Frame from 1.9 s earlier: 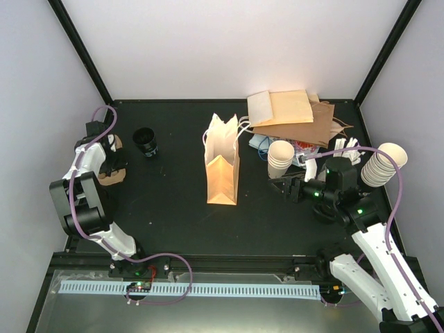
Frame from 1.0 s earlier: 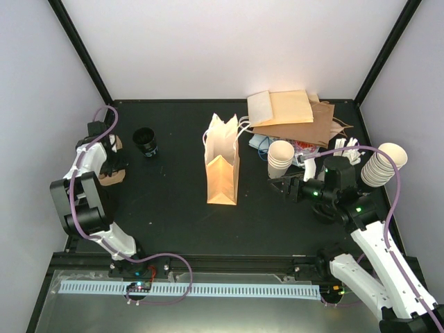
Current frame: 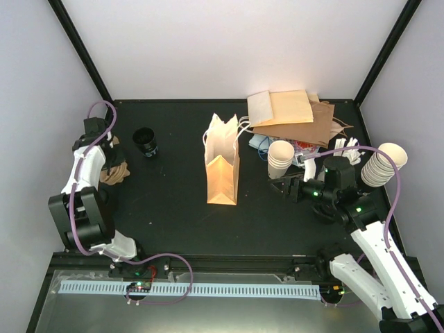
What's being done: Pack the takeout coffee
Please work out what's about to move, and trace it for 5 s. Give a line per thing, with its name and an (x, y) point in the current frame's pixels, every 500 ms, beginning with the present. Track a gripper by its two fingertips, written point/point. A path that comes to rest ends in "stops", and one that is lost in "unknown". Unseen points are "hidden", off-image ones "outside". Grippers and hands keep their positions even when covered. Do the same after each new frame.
brown pulp cup carrier: (113, 160) (122, 157) (137, 161) (159, 174) (179, 184) (182, 188) (184, 192) stops
brown pulp cup carrier: (114, 162) (123, 159) (127, 157) (125, 157) stops
robot's left gripper: (113, 162)/(115, 162) (113, 162)/(115, 161) (102, 149)/(103, 149) (120, 153)/(121, 153) (170, 191)/(171, 191) (181, 198)/(199, 205) (163, 188)/(184, 185) (173, 200)/(188, 184) (174, 203)/(182, 180) (181, 203)/(186, 182) (184, 203)/(188, 186)
robot's right gripper: (268, 182)/(281, 179) (268, 183)/(281, 179) (269, 182)/(282, 179) (270, 180)/(283, 176) (272, 178)/(286, 174) (273, 179)/(287, 176) (273, 178)/(287, 176) (273, 176)/(287, 174) (273, 176)/(287, 174) (274, 175)/(290, 172) (275, 176)/(291, 173)

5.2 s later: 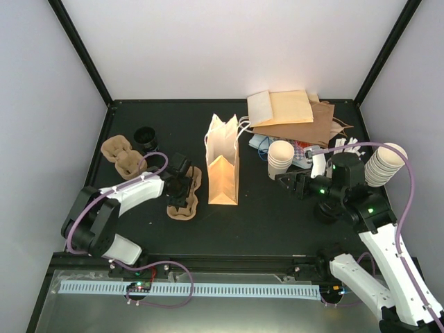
brown paper bag with white handles: (222, 161) (222, 161) (222, 161) (222, 161) (223, 161) (225, 162) (227, 163) (228, 165) (228, 165) stops
brown pulp cup carrier: (185, 192) (182, 194) (174, 179) (178, 152) (208, 130) (225, 121) (231, 126) (230, 139) (226, 149) (223, 153) (220, 158)
robot's left gripper: (184, 203)/(188, 188) (183, 196)/(184, 187) (171, 182)/(173, 173) (177, 161)/(178, 152) (203, 139)/(204, 131) (225, 131)/(227, 122) (229, 133)/(231, 125) (223, 151)/(227, 143) (220, 162)/(224, 153) (216, 167)/(221, 159) (213, 173)/(217, 165)
robot's right gripper: (276, 177)/(292, 173) (276, 177)/(292, 174) (272, 157)/(288, 154) (254, 121)/(269, 122) (240, 119)/(252, 121) (252, 136)/(254, 136) (257, 140)/(258, 140) (263, 145)/(266, 144) (266, 150)/(274, 148) (255, 126)/(268, 118) (234, 132)/(243, 116)

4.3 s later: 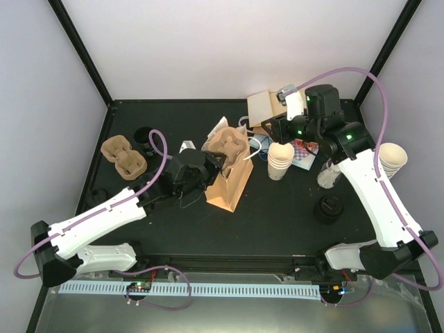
brown paper bag with white handles: (228, 166) (228, 168) (228, 170) (226, 169) (223, 166) (219, 170) (220, 172) (222, 174) stops
brown pulp cup carrier: (225, 151) (221, 157) (217, 162) (215, 164) (215, 161) (217, 168) (219, 175) (221, 178) (218, 175) (221, 173) (225, 174)
robot's left gripper: (220, 164)/(224, 156) (214, 171)/(218, 163) (212, 176)/(216, 168) (209, 178)/(213, 171) (203, 170)/(210, 163) (203, 174)/(212, 169) (207, 177)/(215, 174) (211, 178)/(219, 176) (209, 174)/(217, 173) (210, 173)/(219, 173) (224, 172)/(233, 172)
robot's right gripper: (262, 124)/(274, 120) (243, 127)/(254, 114) (232, 141)/(238, 126) (237, 128)/(237, 128) (245, 141)/(245, 141) (240, 153)/(240, 153) (243, 163)/(243, 163) (248, 164)/(248, 164) (249, 162)/(249, 162) (249, 162)/(249, 162) (250, 169)/(250, 169)

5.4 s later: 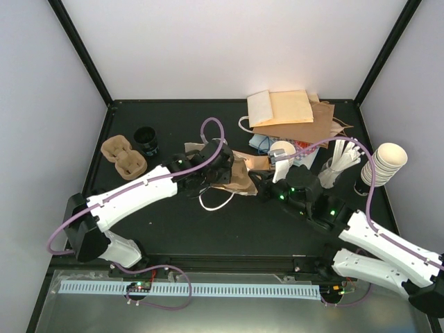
brown paper bag with white handles: (224, 169) (217, 165) (223, 177) (229, 181) (230, 182) (228, 182) (228, 182) (228, 181) (226, 180) (226, 187) (229, 190)
brown pulp cup carrier: (223, 171) (211, 166) (224, 177) (230, 182) (232, 183) (230, 184) (230, 184) (230, 185) (230, 185) (230, 190) (231, 191)
robot's left gripper: (219, 170)/(228, 170) (205, 163)/(214, 164) (218, 175)/(226, 177) (226, 179)/(234, 181) (225, 179)/(233, 182) (224, 179)/(232, 181) (224, 181)/(232, 183) (224, 181)/(232, 183) (225, 181)/(233, 184) (225, 188)/(232, 192) (227, 192)/(233, 196)
robot's right gripper: (249, 173)/(249, 173) (231, 170)/(231, 170) (250, 181)/(250, 181) (254, 185)/(254, 185) (258, 179)/(270, 172) (242, 173)/(252, 162) (242, 161)/(252, 151) (242, 162)/(245, 158) (242, 154)/(242, 153) (244, 168)/(244, 167) (243, 169)/(243, 168)

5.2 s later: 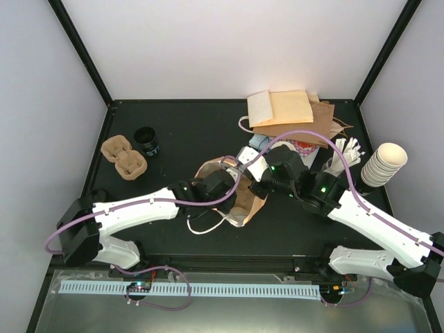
brown paper bag with white handles: (230, 191) (234, 190) (238, 189) (234, 181) (216, 187) (215, 188) (214, 190) (212, 191) (213, 192) (214, 194) (213, 197)
brown pulp cup carrier: (232, 191) (235, 189) (239, 188) (236, 181) (219, 189) (218, 190) (217, 192) (216, 193) (216, 193) (217, 194) (217, 197)
robot's left gripper: (229, 193)/(235, 197) (232, 193)/(238, 197) (235, 191)/(242, 195) (234, 179)/(241, 184) (216, 187)/(223, 192) (207, 198)/(213, 202) (209, 198)/(216, 201) (210, 197)/(217, 200) (211, 197)/(217, 201) (212, 198)/(218, 201) (213, 201)/(219, 204)
robot's right gripper: (241, 170)/(242, 170) (244, 170)/(245, 170) (246, 170)/(246, 170) (241, 167)/(242, 167) (222, 173)/(222, 172) (216, 183)/(221, 175) (223, 202)/(226, 194) (207, 239)/(210, 226) (199, 230)/(201, 222) (197, 241)/(197, 241) (197, 241)/(197, 240)

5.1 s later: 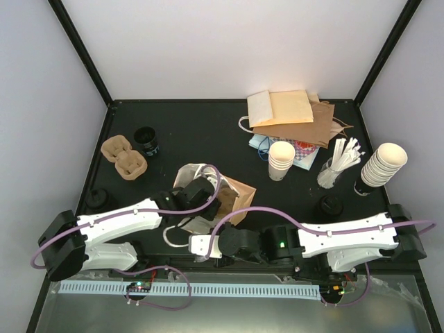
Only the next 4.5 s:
brown paper bag with white handles: (213, 198) (211, 199) (210, 201) (210, 201) (212, 201) (217, 200) (220, 199) (225, 191) (227, 184) (227, 183)
brown pulp cup carrier: (217, 198) (216, 199) (216, 199) (216, 200) (219, 200) (223, 200) (227, 199) (229, 196) (228, 192) (227, 190)
robot's left gripper: (214, 201)/(219, 204) (214, 201)/(220, 204) (214, 201)/(220, 204) (214, 202)/(219, 204) (217, 201)/(223, 204) (224, 202)/(230, 206) (226, 203)/(232, 206) (226, 201)/(232, 205) (222, 199)/(228, 202) (222, 204)/(228, 207)
robot's right gripper: (197, 243)/(198, 240) (215, 223)/(218, 212) (226, 186)/(234, 172) (223, 185)/(228, 177) (229, 183)/(229, 182) (233, 182)/(235, 179) (240, 180)/(255, 164) (269, 183)/(287, 179) (264, 196)/(280, 194) (264, 195)/(279, 193)

